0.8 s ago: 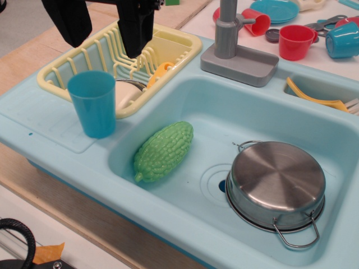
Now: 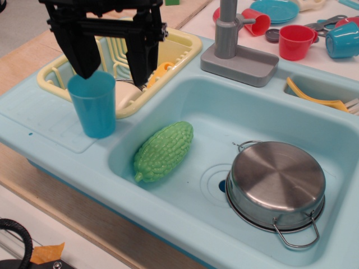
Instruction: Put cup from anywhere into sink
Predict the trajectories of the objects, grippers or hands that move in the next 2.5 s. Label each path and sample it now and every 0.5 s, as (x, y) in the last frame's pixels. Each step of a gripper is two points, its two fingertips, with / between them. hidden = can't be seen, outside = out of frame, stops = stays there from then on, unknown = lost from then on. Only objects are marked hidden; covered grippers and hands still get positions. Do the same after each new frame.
teal plastic tumbler: (94, 103) (89, 103) (86, 102) (112, 88) (167, 82) (210, 114)
black robot gripper: (86, 78)/(139, 86) (81, 100)/(127, 106) (94, 110)/(116, 114) (126, 102)/(132, 103) (179, 96)/(186, 98) (201, 99)/(223, 99)

